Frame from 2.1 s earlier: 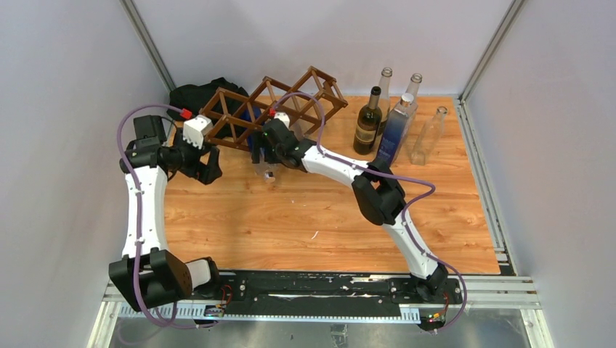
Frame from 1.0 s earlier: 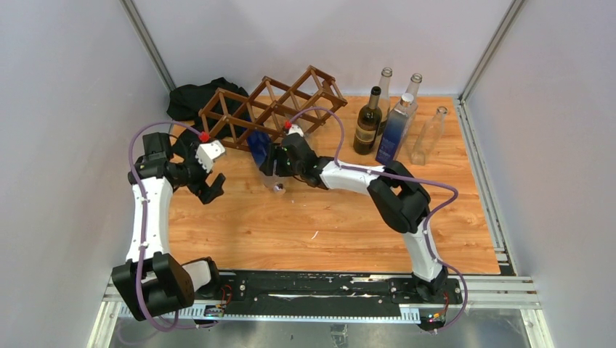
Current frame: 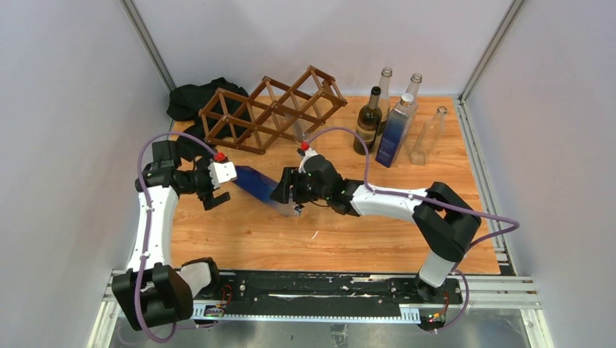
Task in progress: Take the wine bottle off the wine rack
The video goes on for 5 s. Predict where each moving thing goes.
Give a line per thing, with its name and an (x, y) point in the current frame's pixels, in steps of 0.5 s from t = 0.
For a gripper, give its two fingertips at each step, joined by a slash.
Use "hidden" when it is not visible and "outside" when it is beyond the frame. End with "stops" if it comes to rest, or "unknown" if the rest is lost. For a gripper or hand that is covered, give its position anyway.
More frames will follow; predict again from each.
blue square bottle: (267, 189) (273, 202) (278, 210) (279, 211) (286, 198) (288, 179) (290, 177) (291, 180) (334, 170) (363, 152) (357, 143)
robot's left gripper: (222, 169)/(231, 197) (245, 182)/(243, 213) (257, 193)/(250, 223) (256, 196)/(254, 214) (265, 187)/(267, 208) (277, 188)/(280, 205) (283, 194)/(283, 210) (284, 198)/(282, 215) (261, 159)/(276, 181) (245, 148)/(265, 169) (243, 148)/(263, 169)
robot's right gripper: (271, 196)/(285, 195) (277, 206)/(291, 203) (280, 214)/(293, 211) (278, 213)/(291, 211) (298, 188)/(314, 179) (311, 180)/(326, 168) (288, 177)/(302, 165) (281, 176)/(289, 165) (324, 166)/(342, 157) (354, 145)/(374, 141) (347, 135)/(367, 132)

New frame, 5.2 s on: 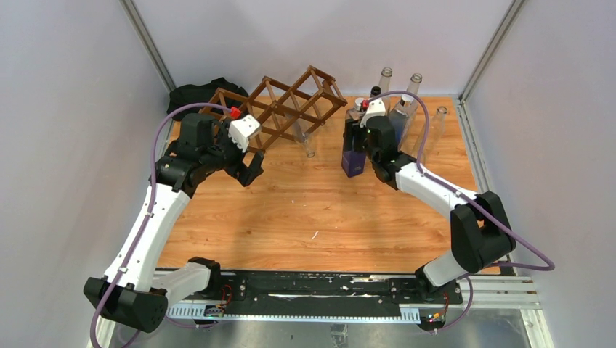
clear glass bottle: (298, 128) (298, 128) (298, 128) (298, 128) (298, 128) (298, 128) (298, 128) (301, 145) (304, 166) (300, 184) (303, 192)
robot's left gripper: (243, 148)/(263, 170) (240, 143)/(261, 165) (224, 140)/(248, 155) (219, 142)/(243, 155) (222, 145)/(246, 159) (222, 145)/(245, 160) (218, 145)/(242, 159) (220, 147)/(243, 162) (224, 149)/(246, 164) stops
robot's right gripper: (346, 133)/(366, 131) (350, 116)/(377, 115) (325, 112)/(352, 108) (283, 145)/(306, 137) (294, 143)/(316, 135) (299, 148)/(315, 142) (303, 147)/(311, 145) (309, 168)/(317, 165) (314, 200)/(322, 197) (304, 214)/(326, 203) (292, 189)/(313, 177)

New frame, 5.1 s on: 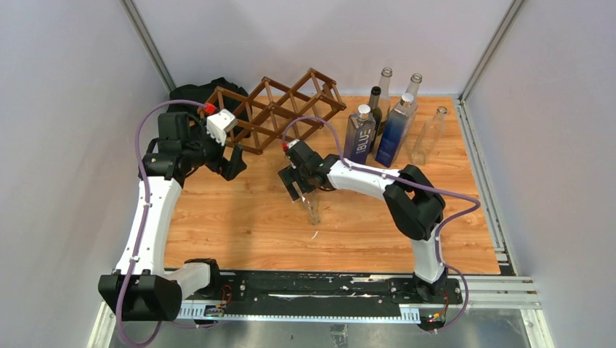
clear glass bottle: (303, 193) (297, 195) (288, 199) (280, 202) (278, 208) (276, 207) (273, 187) (276, 171) (289, 164) (321, 170) (353, 175)
robot's left gripper: (225, 148)/(246, 165) (226, 149)/(247, 167) (235, 161)/(248, 190) (252, 179)/(249, 209) (254, 181)/(249, 205) (254, 183)/(251, 201) (251, 166)/(258, 186) (269, 166)/(277, 185) (280, 190)/(281, 209) (276, 184)/(278, 213) (246, 167)/(262, 188)
robot's right gripper: (294, 194)/(315, 181) (297, 198)/(311, 190) (290, 204)/(303, 197) (278, 218)/(288, 213) (261, 224)/(270, 217) (262, 217)/(277, 206) (308, 171)/(322, 159) (314, 173)/(324, 156) (268, 188)/(276, 166) (269, 186)/(276, 172) (342, 178)/(357, 171)

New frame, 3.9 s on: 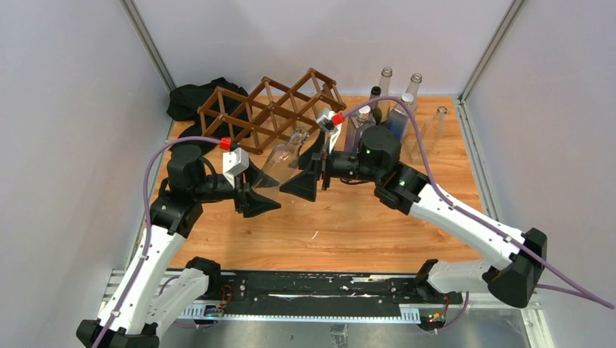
clear glass bottle: (282, 162) (314, 168) (346, 174) (378, 180) (379, 173) (380, 169) (383, 168) stops
robot's left gripper: (279, 185)/(281, 204) (278, 190)/(279, 215) (260, 174)/(271, 199) (223, 156)/(245, 172) (214, 154)/(238, 164) (216, 156)/(240, 165) (212, 154)/(237, 162) (210, 161)/(236, 165) (218, 167)/(242, 169) (217, 166)/(241, 170) (218, 161)/(244, 166)
robot's right gripper: (279, 187)/(288, 166) (263, 185)/(268, 169) (320, 182)/(333, 171) (370, 171)/(388, 168) (374, 161)/(392, 160) (369, 159)/(395, 159) (377, 145)/(406, 146) (424, 151)/(456, 164) (445, 175)/(472, 192) (430, 182)/(456, 195) (413, 179)/(441, 184)

